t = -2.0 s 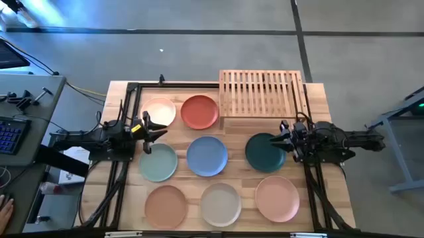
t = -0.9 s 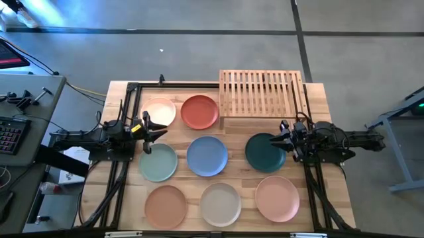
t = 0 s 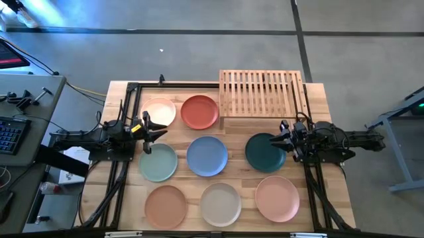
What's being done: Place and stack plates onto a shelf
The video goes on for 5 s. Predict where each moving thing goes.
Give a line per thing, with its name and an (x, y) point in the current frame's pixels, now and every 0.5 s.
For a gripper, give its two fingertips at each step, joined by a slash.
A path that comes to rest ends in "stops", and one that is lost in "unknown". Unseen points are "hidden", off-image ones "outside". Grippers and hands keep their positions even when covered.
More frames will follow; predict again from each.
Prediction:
robot's left gripper: (167, 128)/(167, 131) (167, 128)/(167, 131) (167, 128)/(167, 131) (167, 127)/(167, 131) (167, 127)/(167, 130) (166, 125)/(167, 129) (163, 116)/(164, 119) (158, 111)/(159, 114) (151, 106)/(152, 109) (153, 106)/(154, 109) (162, 111)/(163, 114)
robot's right gripper: (270, 144)/(269, 141) (270, 144)/(269, 141) (270, 144)/(269, 141) (270, 143)/(269, 140) (270, 143)/(269, 140) (270, 143)/(269, 140) (271, 137)/(270, 134) (282, 126)/(281, 122) (284, 118)/(284, 115) (266, 117)/(266, 114) (252, 129)/(252, 127)

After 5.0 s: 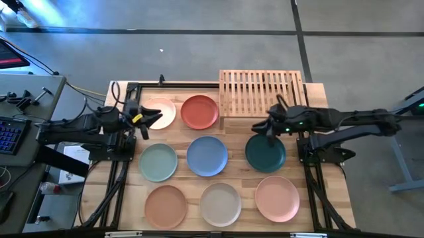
robot's left gripper: (162, 112)/(163, 115) (167, 115)/(169, 118) (171, 118)/(172, 121) (175, 120)/(176, 123) stops
robot's right gripper: (251, 130)/(252, 128) (243, 141)/(244, 139) (241, 149)/(243, 148) (248, 157)/(249, 155) (252, 154)/(254, 153) (250, 160)/(252, 159) (247, 163)/(249, 161) (247, 162)/(249, 161) (248, 163)/(250, 161) (249, 164)/(249, 164) (251, 161)/(251, 161)

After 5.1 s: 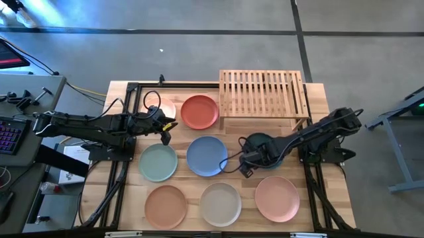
dark teal plate: (262, 151) (256, 153) (252, 154) (248, 150) (256, 124) (261, 101) (274, 93) (287, 90) (286, 92) (286, 94) (285, 95)
robot's right gripper: (250, 162)/(251, 162) (247, 164)/(247, 164) (246, 164)/(246, 164) (246, 161)/(246, 161) (255, 137)/(255, 137) (254, 116)/(254, 116) (263, 105)/(263, 105) (274, 104)/(274, 104) (274, 104)/(274, 104) (273, 107)/(273, 107) (271, 109)/(271, 109)

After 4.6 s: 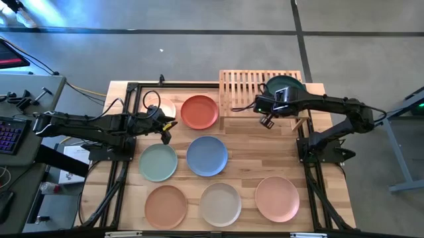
robot's left gripper: (176, 119)/(178, 122) (176, 119)/(178, 122) (176, 119)/(178, 122) (178, 117)/(179, 121) (179, 107)/(180, 111) (178, 106)/(179, 111) (190, 112)/(190, 116) (193, 119)/(193, 122) (194, 123)/(194, 126) stops
robot's right gripper: (273, 108)/(273, 108) (271, 109)/(271, 109) (268, 108)/(270, 105) (263, 104)/(265, 101) (259, 106)/(261, 103) stops

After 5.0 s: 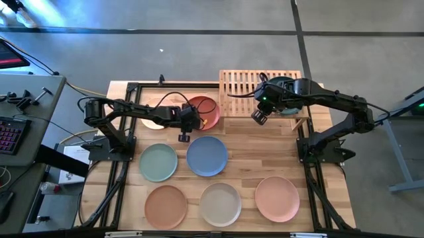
red plate: (201, 113) (201, 113) (201, 113) (201, 113) (201, 113) (201, 112) (200, 112) (196, 110) (193, 106) (191, 106) (194, 114)
robot's left gripper: (194, 122)/(193, 126) (194, 121)/(194, 125) (193, 123)/(192, 127) (193, 126)/(193, 129) (193, 127)/(193, 130) (194, 125)/(193, 129) (193, 127)/(193, 128) (192, 129)/(192, 129) (190, 126)/(190, 126) (188, 124)/(188, 124) (189, 134)/(189, 134)
robot's right gripper: (259, 106)/(261, 103) (259, 106)/(261, 103) (259, 106)/(261, 103) (259, 106)/(261, 103) (259, 106)/(261, 103) (259, 106)/(261, 103) (259, 106)/(261, 103) (259, 106)/(261, 103) (253, 110)/(255, 108) (250, 118)/(252, 115) (247, 129)/(248, 126)

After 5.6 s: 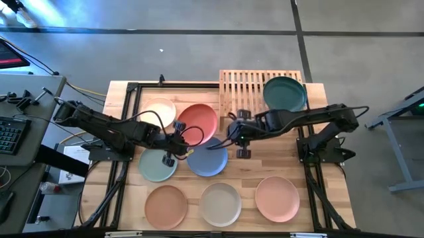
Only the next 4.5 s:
red plate: (197, 125) (201, 128) (204, 130) (206, 129) (207, 128) (209, 128) (211, 129) (212, 128) (216, 126) (226, 121)
robot's left gripper: (188, 144)/(188, 144) (188, 148)/(188, 148) (190, 148)/(190, 148) (192, 146)/(192, 146) (191, 146)/(191, 146) (193, 144)/(193, 144) (194, 144)/(194, 144) (195, 140)/(195, 141) (196, 138)/(195, 141) (197, 129)/(196, 132)
robot's right gripper: (232, 138)/(232, 135) (222, 143)/(221, 140) (219, 147)/(217, 144) (219, 148)/(218, 145) (220, 146)/(219, 143) (224, 145)/(223, 143) (225, 145)/(225, 145) (225, 144)/(225, 144) (225, 144)/(225, 144) (231, 141)/(231, 141)

